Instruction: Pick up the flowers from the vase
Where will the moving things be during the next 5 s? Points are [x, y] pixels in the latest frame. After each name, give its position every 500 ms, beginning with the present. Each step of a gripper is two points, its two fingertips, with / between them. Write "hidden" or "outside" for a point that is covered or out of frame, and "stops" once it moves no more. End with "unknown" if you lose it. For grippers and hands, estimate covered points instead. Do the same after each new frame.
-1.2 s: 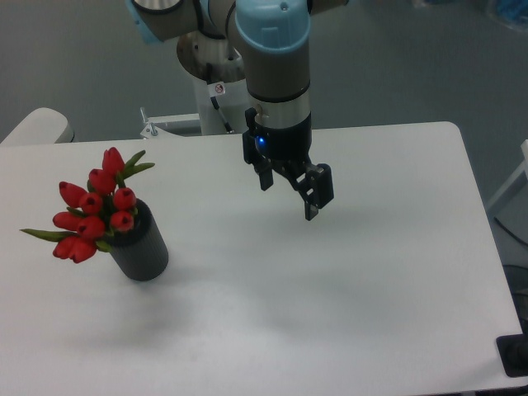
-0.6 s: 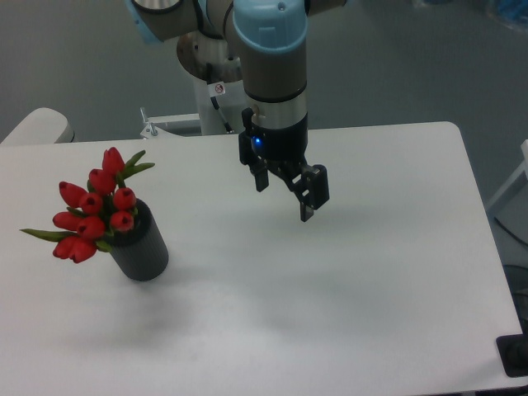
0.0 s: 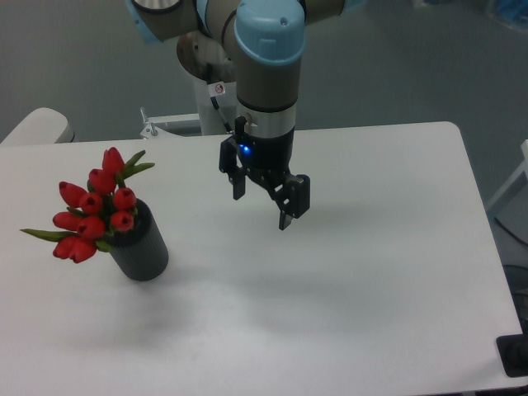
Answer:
gripper: [284, 224]/[241, 197] [263, 231]/[221, 201] [213, 237]/[176, 200] [189, 226]/[157, 187] [163, 225]/[136, 185] [156, 233]/[129, 192] [147, 228]/[119, 186] [146, 238]/[119, 196] [130, 236]/[106, 193] [124, 236]/[101, 193] [115, 228]/[107, 213]

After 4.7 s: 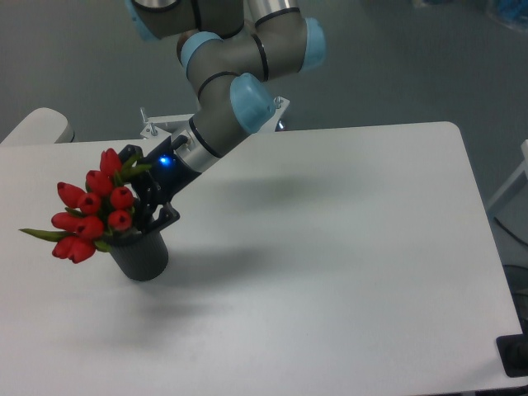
red tulip bouquet: [94, 210] [94, 215] [97, 211] [84, 188] [77, 164] [87, 143] [124, 128] [260, 178] [320, 222] [322, 227] [316, 230]
gripper: [118, 232]/[103, 204] [115, 226]/[108, 214] [119, 226]/[112, 214] [102, 204]/[94, 192] [94, 189]/[85, 176] [101, 173]/[91, 160] [129, 156]/[116, 143] [276, 207]/[263, 199] [330, 244]/[317, 237] [329, 244]/[316, 237] [322, 247]/[309, 240]

